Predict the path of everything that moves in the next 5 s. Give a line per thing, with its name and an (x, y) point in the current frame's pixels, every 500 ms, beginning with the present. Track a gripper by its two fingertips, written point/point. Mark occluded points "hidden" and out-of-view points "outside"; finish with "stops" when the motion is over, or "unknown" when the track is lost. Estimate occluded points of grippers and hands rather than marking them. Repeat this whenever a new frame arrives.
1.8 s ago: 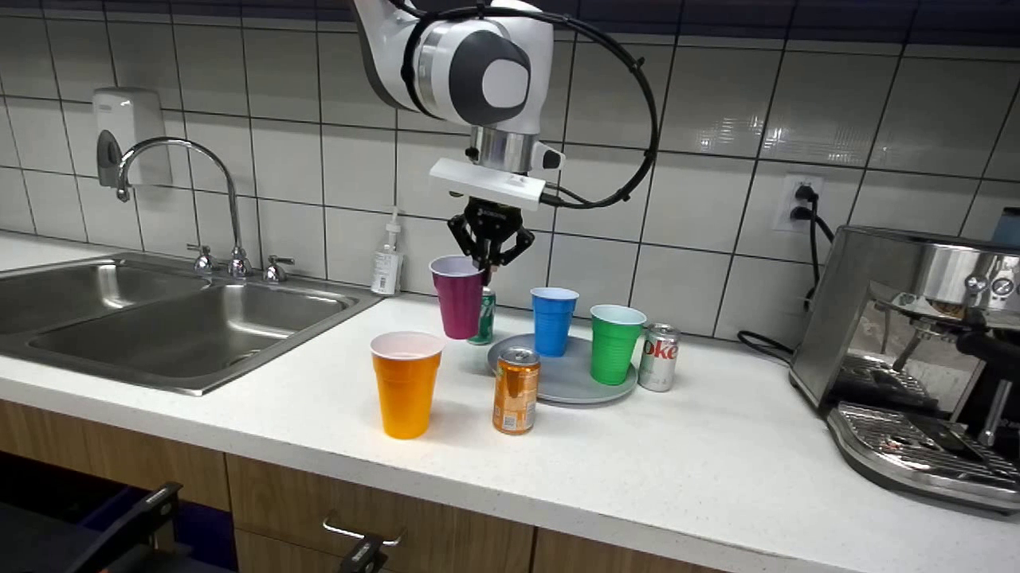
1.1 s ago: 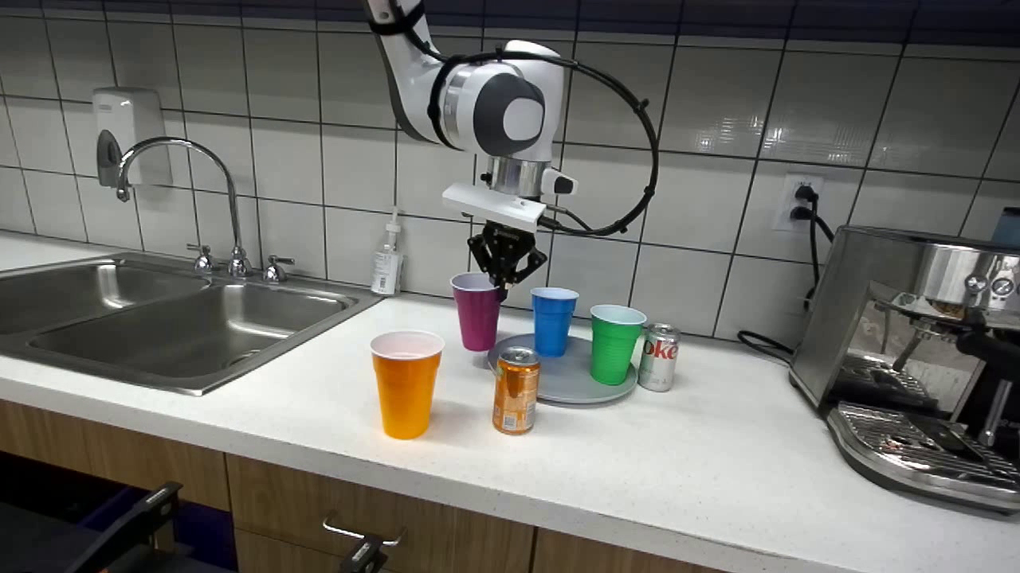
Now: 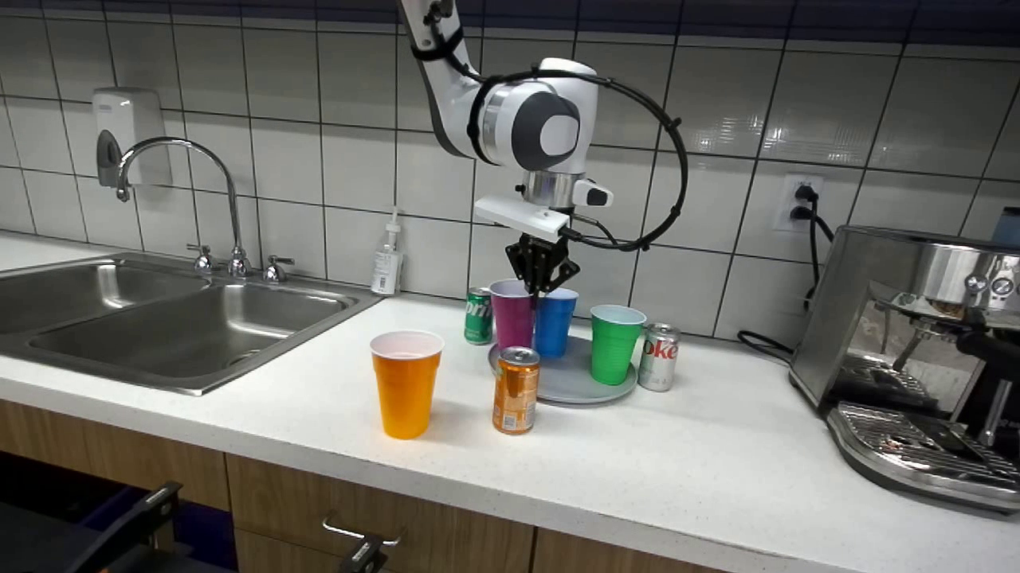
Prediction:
gripper: (535, 309)/(533, 308) (534, 316)/(531, 315) (532, 322)/(530, 321) (539, 325)/(522, 317) (557, 311)/(516, 295) (551, 286)/(500, 274) (507, 284)/(451, 274) (465, 297)/(404, 291) (436, 308)/(371, 306) (427, 313)/(359, 313) (411, 324)/(340, 325)

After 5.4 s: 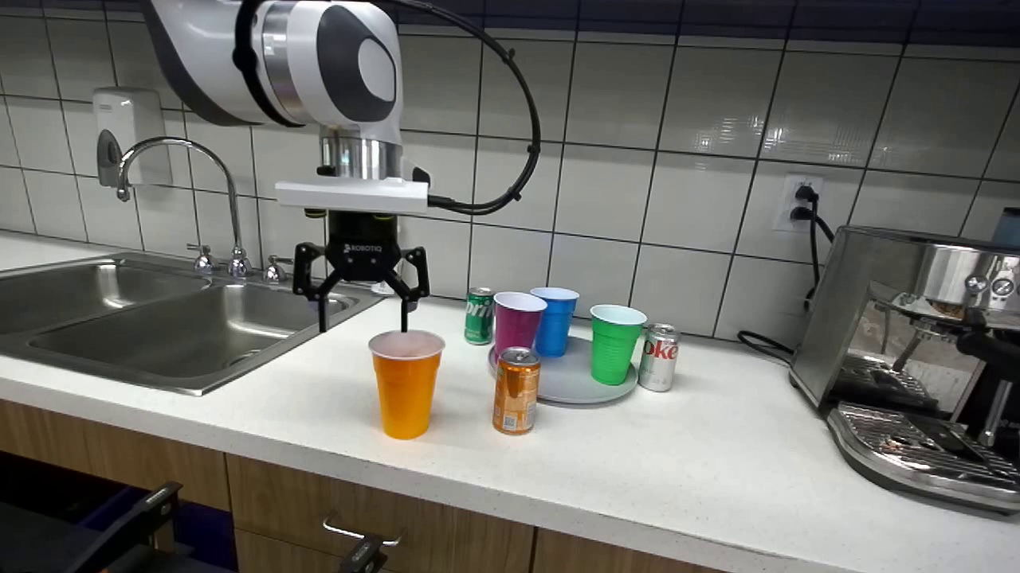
orange plastic cup: (406, 384) (406, 384) (406, 384) (403, 383) (401, 383) (406, 378) (418, 360) (441, 335) (475, 314) (512, 306) (547, 305)
gripper: (402, 329)/(328, 331) (396, 340)/(321, 343) (395, 350)/(319, 352) (379, 364)/(335, 366) (366, 365)/(360, 365) (372, 361)/(368, 361) (383, 346)/(379, 347) (416, 316)/(412, 317) (447, 298)/(443, 298) (483, 293)/(480, 293) (521, 288)/(518, 288)

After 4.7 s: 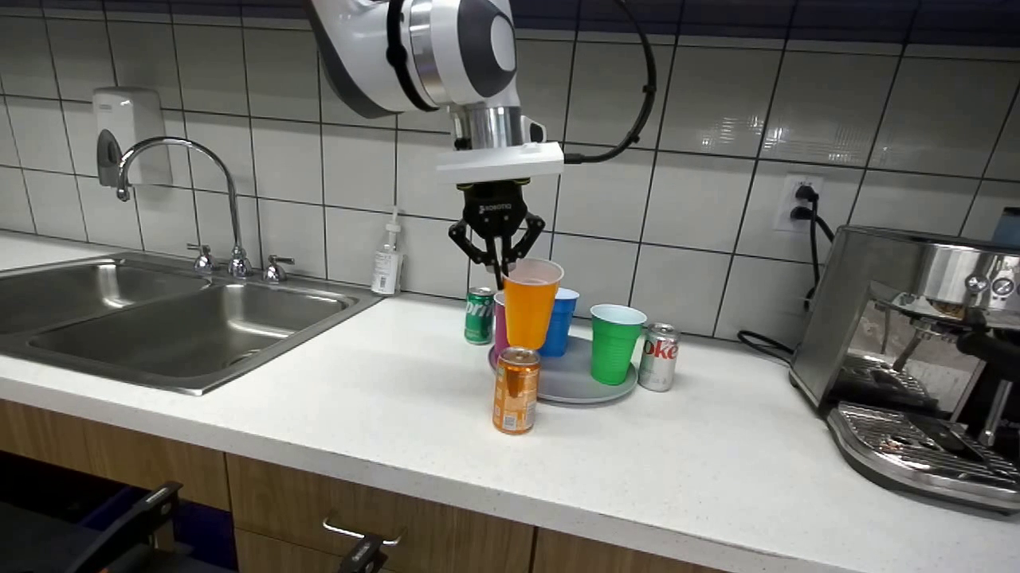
orange plastic cup: (531, 302) (556, 310) (561, 328) (565, 336) (567, 342) (568, 348) stops
gripper: (503, 289)/(500, 289) (532, 294)/(528, 294) (538, 316)/(534, 317) (544, 322)/(540, 322) (547, 331)/(544, 332) (547, 335)/(544, 335) (560, 333)/(532, 336) (572, 315)/(518, 321) (557, 289)/(500, 292) (540, 282)/(478, 284) (516, 288)/(445, 287)

